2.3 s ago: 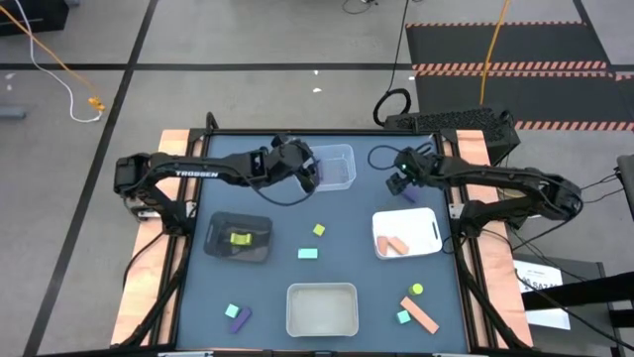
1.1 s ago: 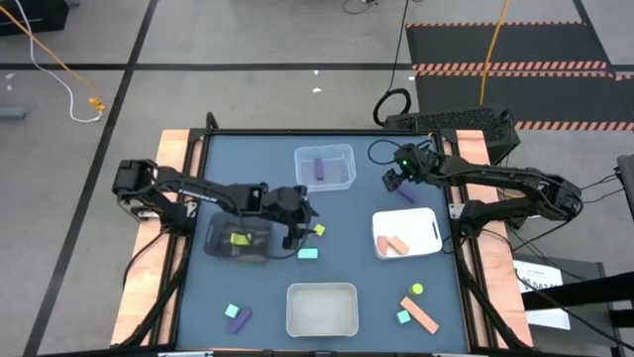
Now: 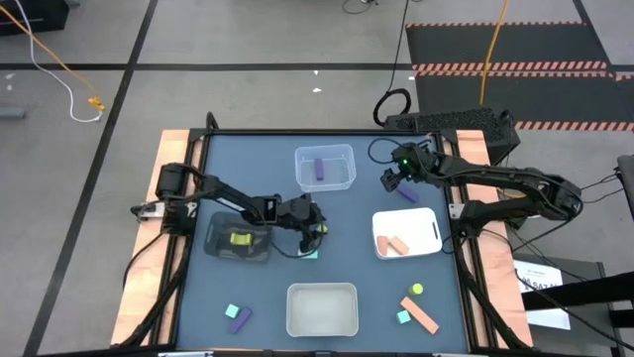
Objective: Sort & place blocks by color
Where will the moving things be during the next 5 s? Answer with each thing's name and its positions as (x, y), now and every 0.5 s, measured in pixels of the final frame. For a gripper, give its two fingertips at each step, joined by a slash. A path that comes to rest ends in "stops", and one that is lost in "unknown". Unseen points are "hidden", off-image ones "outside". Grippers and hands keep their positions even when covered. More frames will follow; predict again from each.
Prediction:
yellow-green cube: (319, 229) hidden hidden (311, 225) (310, 223) (321, 216) (326, 212) (294, 219) hidden hidden hidden
robot's left gripper: (323, 221)/(324, 234) (317, 225)/(320, 237) (321, 227)/(322, 233) (310, 214)/(315, 232) (309, 217)/(312, 226) (324, 214)/(326, 222) (330, 205)/(331, 215) (301, 217)/(304, 225) (247, 221)/(253, 225) (242, 224)/(252, 230) (240, 232)/(252, 240)
robot's right gripper: (384, 171)/(398, 161) (384, 172)/(398, 161) (384, 172)/(398, 161) (385, 172)/(398, 161) (385, 172)/(398, 161) (385, 172)/(398, 161) (382, 169)/(396, 159) (372, 172)/(384, 162) (358, 186)/(365, 171) (354, 210)/(356, 193) (354, 214)/(356, 196)

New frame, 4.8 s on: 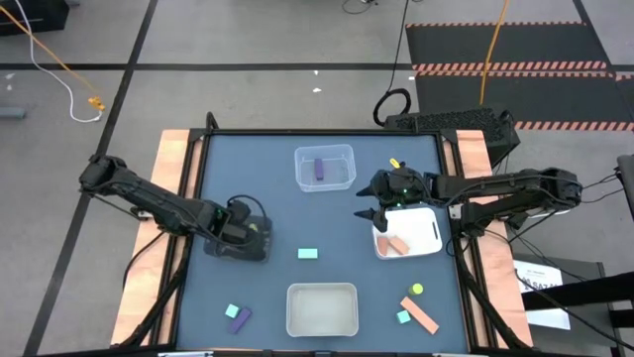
mint green cube: (232, 310) (232, 310) hidden hidden hidden (278, 267) (309, 234) (314, 243) (312, 281) (314, 306) (316, 320)
robot's left gripper: (239, 230)/(251, 237) (259, 263)/(269, 271) (234, 305)/(246, 310) (226, 307)/(239, 312) (231, 301)/(239, 304) (285, 266)/(289, 271) (316, 222)/(317, 231) (320, 243)/(320, 252) (318, 284)/(319, 291) (318, 297)/(318, 307) (321, 295)/(321, 312)
robot's right gripper: (354, 213)/(356, 196) (356, 212)/(359, 195) (360, 210)/(366, 194) (358, 209)/(364, 193) (358, 209)/(363, 193) (358, 209)/(363, 192) (351, 208)/(355, 189) (349, 214)/(351, 197) (350, 232)/(349, 215) (362, 271)/(358, 253) (377, 298)/(367, 281)

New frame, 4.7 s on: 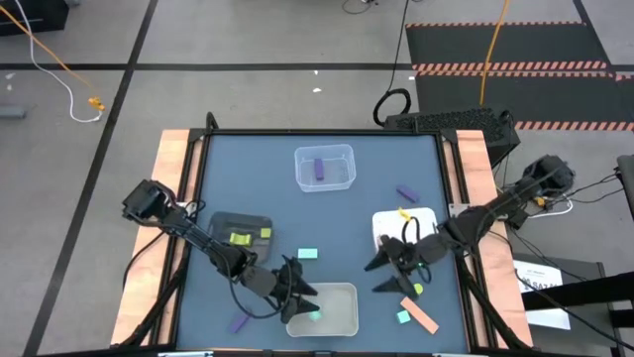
yellow-green cylinder: (416, 290) (416, 290) hidden hidden hidden (402, 291) (382, 268) (363, 253) (348, 250) (344, 248) (342, 245)
robot's left gripper: (318, 295)/(319, 310) (324, 296)/(322, 312) (326, 292)/(324, 308) (330, 281)/(329, 298) (330, 281)/(329, 298) (330, 281)/(329, 298) (332, 276)/(331, 293) (335, 238)/(338, 261) (338, 241)/(340, 266) (343, 243)/(345, 255) (343, 244)/(344, 256)
robot's right gripper: (372, 290)/(365, 271) (381, 302)/(372, 284) (392, 288)/(389, 266) (418, 300)/(415, 277) (418, 299)/(416, 280) (415, 296)/(415, 288) (382, 262)/(383, 253) (369, 257)/(369, 247) (349, 254)/(347, 244) (345, 250)/(343, 241) (346, 261)/(340, 236)

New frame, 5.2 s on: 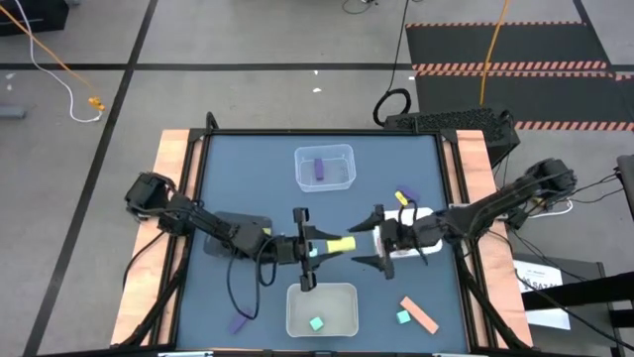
yellow-green cylinder: (341, 244) (298, 225) (267, 228) (242, 231) hidden hidden hidden hidden hidden hidden hidden
long orange block: (419, 314) (419, 314) (419, 314) (419, 314) (419, 314) (419, 314) (419, 314) (416, 314) (388, 276) (355, 228) (336, 190)
robot's left gripper: (340, 240)/(342, 252) (301, 218)/(305, 227) (250, 226)/(257, 231) (241, 228)/(250, 232) (240, 227)/(249, 232) (240, 227)/(249, 232) (240, 227)/(249, 233) (241, 228)/(251, 234) (244, 228)/(254, 233) (265, 222)/(274, 228) (292, 222)/(298, 233)
robot's right gripper: (351, 257)/(348, 231) (373, 276)/(372, 257) (374, 280)/(373, 264) (406, 302)/(415, 289) (415, 316)/(426, 304) (413, 326)/(425, 312) (415, 323)/(422, 308) (425, 321)/(428, 314) (376, 278)/(377, 269) (341, 244)/(342, 234) (331, 181)/(335, 173)

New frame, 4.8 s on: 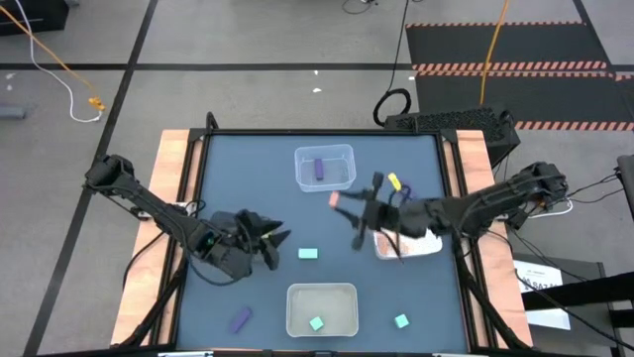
long orange block: (335, 199) (338, 177) (369, 205) (400, 233) (401, 234) (401, 235) (401, 235) (402, 236) (402, 236) hidden hidden
purple block: (240, 319) (240, 319) (240, 319) (240, 319) (240, 319) (240, 319) hidden hidden hidden hidden (321, 198)
robot's left gripper: (284, 223)/(290, 231) (294, 222)/(300, 233) (302, 231)/(308, 240) (303, 271)/(305, 282) (267, 304)/(271, 312) (241, 310)/(251, 313) (237, 319)/(247, 323) (241, 317)/(244, 318) (277, 285)/(279, 288) (320, 230)/(322, 235) (326, 192)/(328, 197)
robot's right gripper: (332, 203)/(334, 194) (335, 181)/(338, 173) (385, 226)/(388, 219) (407, 235)/(411, 227) (404, 239)/(411, 224) (402, 240)/(410, 225) (400, 241)/(408, 225) (399, 242)/(406, 226) (399, 242)/(406, 226) (384, 247)/(391, 231) (365, 245)/(369, 227)

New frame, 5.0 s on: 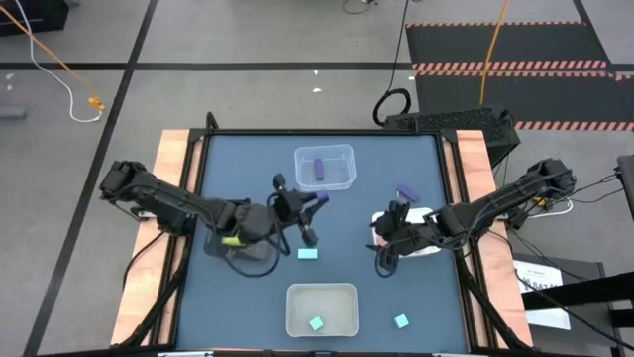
purple block: (321, 198) (317, 165) hidden (329, 174) stops
robot's left gripper: (326, 192)/(328, 197) (315, 156)/(318, 159) (320, 159)/(323, 161) (317, 161)/(324, 165) (323, 165)/(332, 175) (295, 183)/(302, 195) (275, 129)/(285, 140) (249, 106)/(261, 114) (251, 127)/(262, 134) stops
robot's right gripper: (365, 245)/(369, 227) (358, 219)/(366, 201) (357, 214)/(365, 197) (363, 207)/(371, 190) (384, 182)/(396, 169) (399, 166)/(413, 154) (403, 145)/(419, 136) (398, 173)/(408, 164) (407, 192)/(417, 182) (403, 190)/(415, 182) (400, 194)/(411, 186)

